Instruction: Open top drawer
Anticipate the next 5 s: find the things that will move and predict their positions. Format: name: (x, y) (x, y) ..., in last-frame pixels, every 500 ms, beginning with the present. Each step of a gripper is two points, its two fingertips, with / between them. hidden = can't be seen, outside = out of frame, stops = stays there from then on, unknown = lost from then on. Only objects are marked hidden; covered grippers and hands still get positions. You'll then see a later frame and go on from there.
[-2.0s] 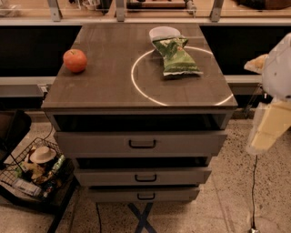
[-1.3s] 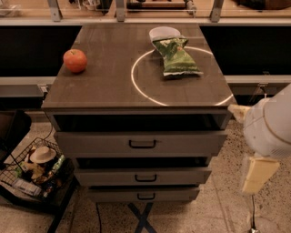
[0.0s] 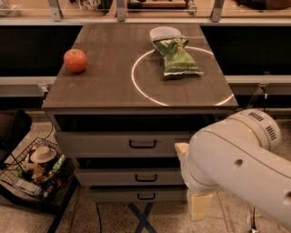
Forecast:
robot gripper: (176, 145)/(196, 220) (165, 144)/(180, 216) (158, 142)/(170, 212) (153, 139)/(163, 209) (150, 139)/(159, 206) (146, 139)/(153, 201) (143, 138)/(149, 198) (141, 138)/(147, 197) (141, 141)/(144, 187) (140, 147)/(142, 172) (140, 155)/(142, 167)

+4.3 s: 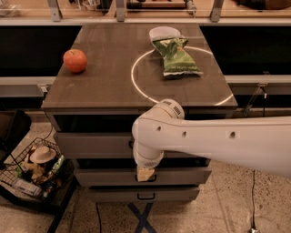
grey drawer with black handle: (141, 139) (141, 143) (141, 146) (141, 150) (140, 154) stops
robot gripper: (140, 144)/(143, 178) (140, 153)/(142, 167) (140, 159)/(142, 167) (142, 167)/(144, 175) (144, 175)/(145, 183) (145, 171)/(146, 180) (145, 172)/(146, 181) (148, 168)/(150, 177) (155, 158)/(157, 166) (158, 149)/(161, 156) (160, 138)/(162, 146)

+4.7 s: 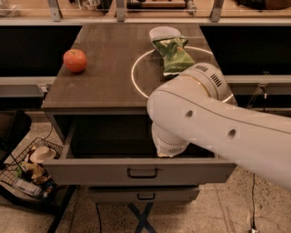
grey drawer with black handle: (141, 153) (141, 153) (141, 153) (141, 153) (141, 153) (141, 153) (141, 157) (141, 165) (141, 174) (141, 180) (141, 180)
robot gripper: (159, 146)/(161, 153) (160, 134)/(163, 142) (165, 127)/(167, 134) (170, 130)/(172, 137) (174, 134)/(176, 141) (177, 145)/(179, 153) (179, 158)/(181, 165) (180, 173)/(182, 180) (180, 191)/(182, 199) (180, 204)/(182, 212) (180, 204)/(182, 212)

